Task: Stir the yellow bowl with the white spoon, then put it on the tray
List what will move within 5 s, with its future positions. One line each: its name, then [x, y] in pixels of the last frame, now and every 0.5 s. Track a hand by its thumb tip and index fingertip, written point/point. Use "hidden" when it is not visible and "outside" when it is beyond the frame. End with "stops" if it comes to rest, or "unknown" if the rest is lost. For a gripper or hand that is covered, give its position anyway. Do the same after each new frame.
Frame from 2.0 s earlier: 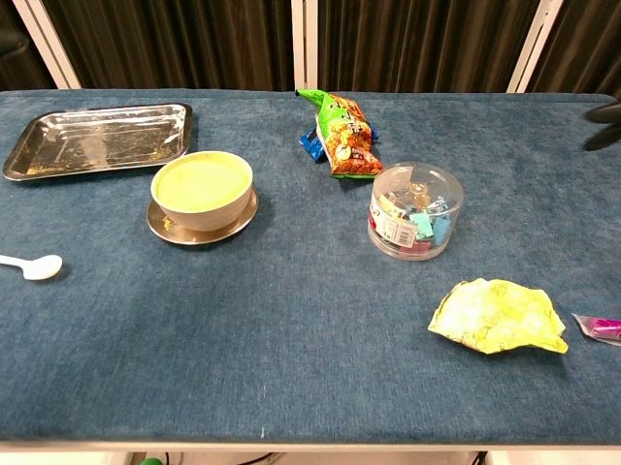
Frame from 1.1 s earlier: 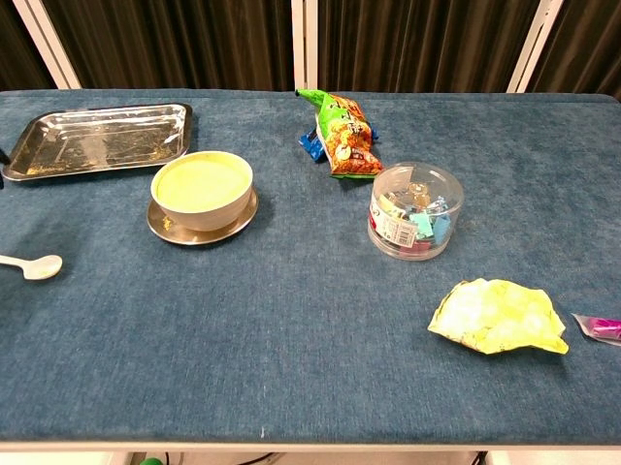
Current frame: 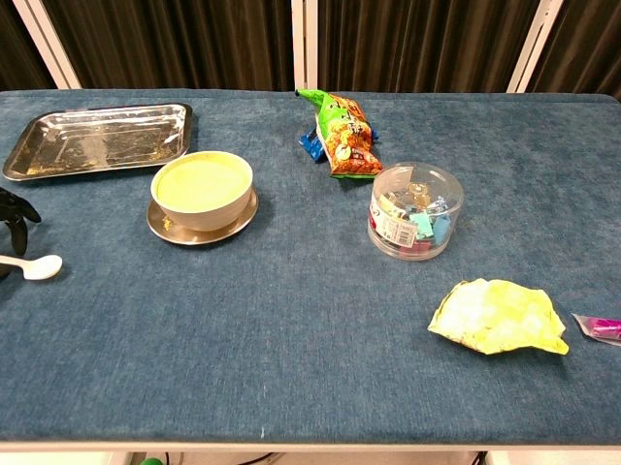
white plastic spoon: [21, 265] [18, 265] [7, 238] [87, 172] [162, 161] [193, 170] [198, 177] [198, 177] [198, 176] [198, 175] [192, 171]
left robot hand: [6, 271]/[20, 255] [3, 269]/[12, 258] [0, 240]/[1, 229] [74, 175]/[82, 164] [147, 163]/[154, 152] [177, 171]/[183, 161] [184, 176]/[190, 168] [181, 174]/[189, 164] [178, 173]/[183, 164] [177, 175]/[181, 165] [172, 171]/[176, 162]

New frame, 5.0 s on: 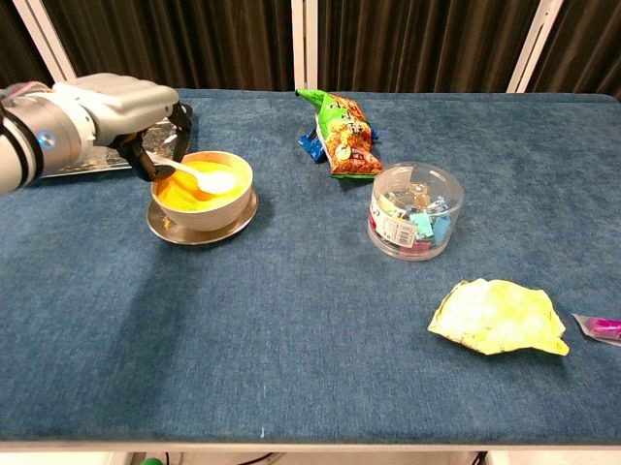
white plastic spoon: [192, 171] [168, 145] [174, 145] [176, 146] [172, 144] [167, 150] [175, 161] [171, 164] [147, 152] [147, 149] [167, 162]
left robot hand: [172, 171]/[176, 162] [142, 140]/[146, 130] [147, 141]/[155, 130] [152, 144]/[160, 131] [150, 144]/[158, 129] [148, 149]/[157, 135] [155, 161]/[165, 147] [149, 163]/[159, 149] [117, 146]/[128, 133] [119, 142]/[129, 129] [142, 161]/[152, 146]

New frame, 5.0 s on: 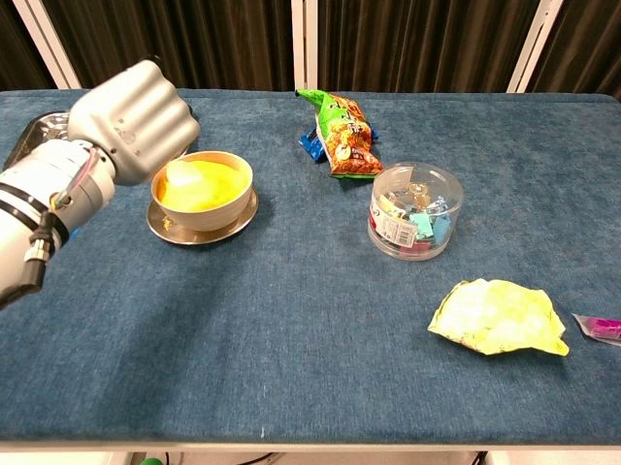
white plastic spoon: [167, 162] [170, 171] [156, 167] [149, 145] [148, 134] [173, 128] [175, 130] [144, 110] [99, 119] [88, 153] [83, 155]
left robot hand: [142, 161]/[152, 146] [143, 169]/[153, 156] [129, 160]/[137, 148] [126, 140]/[132, 129] [124, 124]/[131, 112] [149, 128]/[160, 113] [151, 129]/[162, 115] [114, 104]/[122, 93] [72, 111]/[75, 98] [64, 114]/[75, 95] [50, 97]/[60, 62]

